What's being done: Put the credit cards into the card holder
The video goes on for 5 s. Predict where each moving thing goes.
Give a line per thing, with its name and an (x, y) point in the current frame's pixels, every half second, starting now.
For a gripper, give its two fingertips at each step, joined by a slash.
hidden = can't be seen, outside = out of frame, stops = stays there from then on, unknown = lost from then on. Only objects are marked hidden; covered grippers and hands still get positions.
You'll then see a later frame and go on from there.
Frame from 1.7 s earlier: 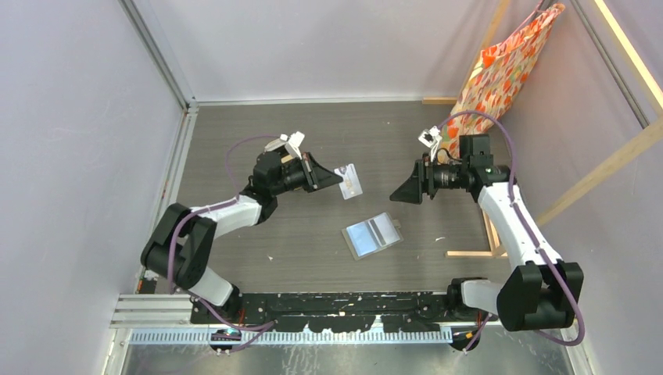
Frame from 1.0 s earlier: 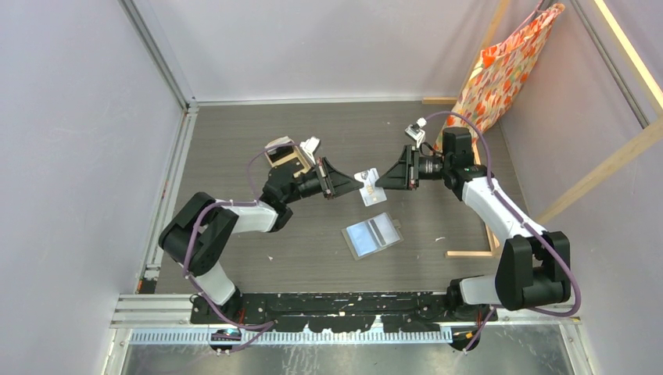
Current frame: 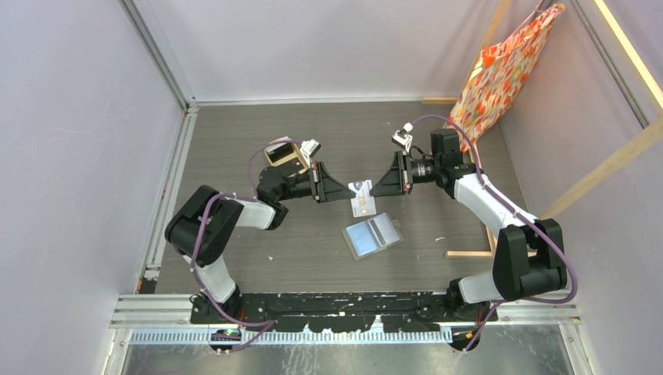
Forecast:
white credit card: (363, 199) (360, 205) (360, 206) (360, 207) (360, 208) (360, 208) (360, 205) (360, 203) (357, 203) (337, 188) (309, 168)
robot's left gripper: (355, 194)/(355, 193) (355, 199)/(354, 199) (354, 201)/(354, 201) (354, 201)/(354, 201) (354, 202)/(354, 202) (354, 202)/(354, 202) (355, 199)/(355, 199) (353, 197)/(353, 197) (353, 197)/(353, 197) (321, 170)/(321, 169) (282, 151)/(281, 150)
robot's right gripper: (371, 193)/(371, 193) (373, 192)/(373, 193) (373, 192)/(373, 192) (372, 192)/(373, 193) (372, 193)/(373, 194) (371, 197)/(371, 197) (367, 197)/(367, 197) (366, 196)/(366, 196) (364, 196)/(364, 196) (338, 174)/(338, 174) (305, 157)/(305, 157)

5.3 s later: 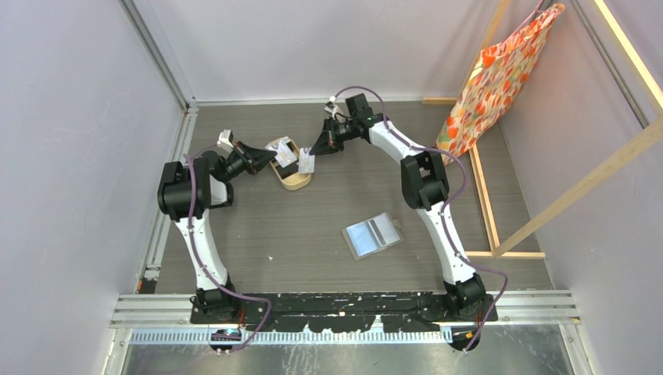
white credit card: (306, 161) (329, 176) (353, 191) (363, 196) (369, 201) (373, 208) (371, 208) (367, 210) (363, 227) (364, 232) (365, 233)
robot's left gripper: (276, 153)/(276, 152) (275, 155)/(275, 154) (283, 164)/(284, 163) (282, 162)/(284, 161) (297, 163)/(314, 168) (351, 204)/(359, 211) (366, 208)/(369, 210) (365, 208)/(365, 208) (358, 231)/(358, 231) (356, 239)/(356, 239) (360, 237)/(361, 237)
robot's right gripper: (310, 155)/(310, 155) (327, 144)/(327, 144) (357, 184)/(357, 184) (368, 184)/(368, 184) (375, 194)/(375, 194) (378, 201)/(378, 201) (377, 200)/(377, 200) (377, 202)/(380, 200) (400, 210)/(402, 209) (406, 225)/(407, 225) (403, 232)/(404, 231)

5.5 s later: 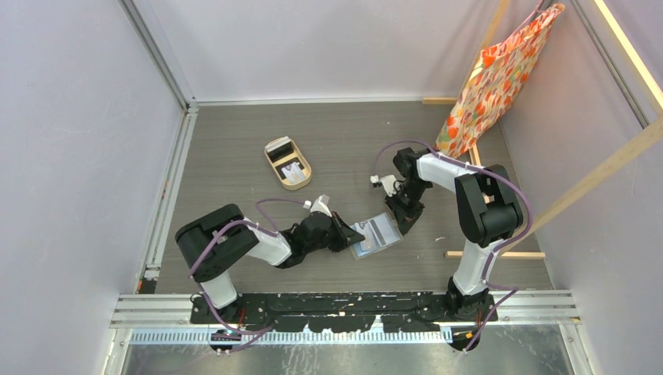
robot's left gripper: (363, 237)/(363, 237) (364, 236)/(364, 236) (365, 236)/(365, 235) (366, 234)/(367, 234) (367, 234)/(367, 234) (369, 233)/(370, 233) (373, 232)/(374, 232) (368, 237)/(374, 233) (365, 237)/(376, 233) (365, 238)/(376, 236) (368, 239)/(383, 238)
robot's right gripper: (403, 233)/(404, 233) (402, 234)/(403, 233) (402, 235)/(402, 234) (402, 235)/(402, 235) (401, 236)/(402, 235) (401, 237)/(402, 236) (401, 237)/(402, 237) (401, 236)/(402, 235) (399, 232)/(400, 231) (393, 233)/(394, 233) (386, 234)/(387, 234)

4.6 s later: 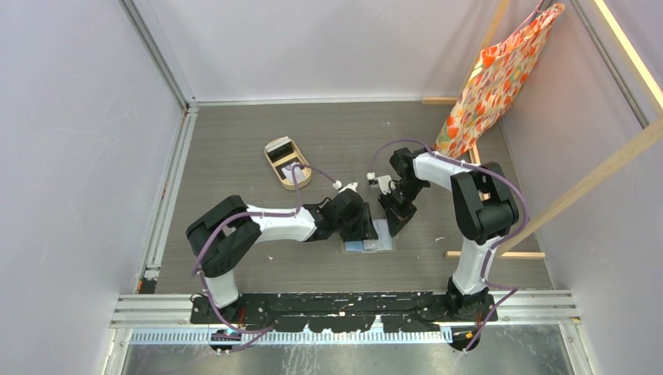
robot's left gripper: (365, 239)/(377, 237) (367, 239)/(383, 238) (363, 239)/(380, 241) (361, 234)/(367, 234) (356, 238)/(357, 238) (362, 237)/(364, 238) (364, 235)/(366, 235) (358, 223)/(361, 223) (300, 170)/(327, 179) (278, 140)/(303, 156) (273, 111)/(292, 133)
robot's right gripper: (392, 234)/(392, 234) (386, 234)/(386, 234) (383, 231)/(384, 231) (386, 229)/(386, 229) (389, 229)/(389, 229) (385, 233)/(385, 233) (391, 230)/(392, 230) (395, 219)/(397, 218) (394, 195)/(399, 186) (389, 195)/(392, 187) (394, 194)/(398, 188)

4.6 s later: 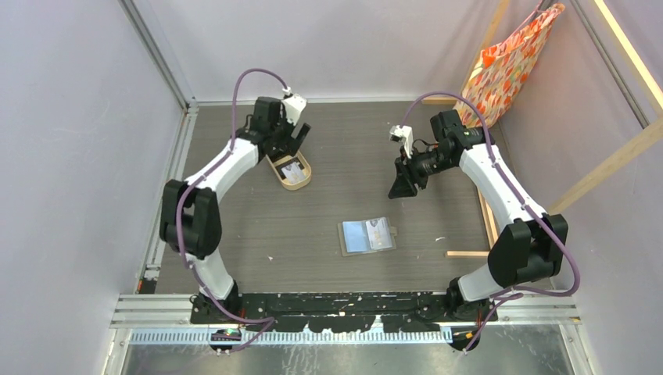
black credit card: (281, 152) (281, 152) (281, 152) hidden hidden hidden hidden hidden hidden hidden (330, 137)
robot's left gripper: (274, 129)/(298, 145) (274, 114)/(290, 138) (278, 135)/(288, 155) (275, 136)/(284, 151) (276, 138)/(283, 150) (276, 136)/(282, 147) (278, 138)/(282, 145) (281, 141)/(282, 142) (283, 142)/(284, 142) (287, 131)/(287, 132) (327, 134)/(327, 134)

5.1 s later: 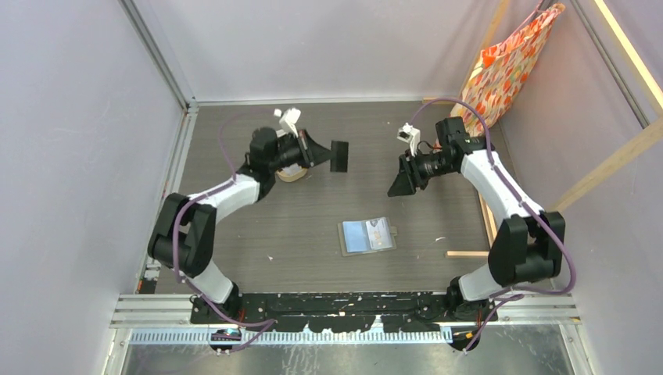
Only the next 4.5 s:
black credit card: (339, 156) (358, 168) (369, 172) (374, 182) (380, 200) (380, 219) (376, 227) stops
robot's left gripper: (335, 154)/(335, 154) (357, 168)/(357, 168) (362, 169)/(362, 169) (364, 168)/(364, 168) (321, 174)/(330, 173) (321, 199)/(329, 200) (349, 233)/(352, 233) (347, 237)/(349, 237) stops
robot's right gripper: (388, 194)/(392, 190) (375, 177)/(379, 178) (374, 170)/(376, 171) (373, 172)/(373, 172) (383, 194)/(383, 194) (383, 218)/(383, 218) (377, 226)/(377, 226) stops

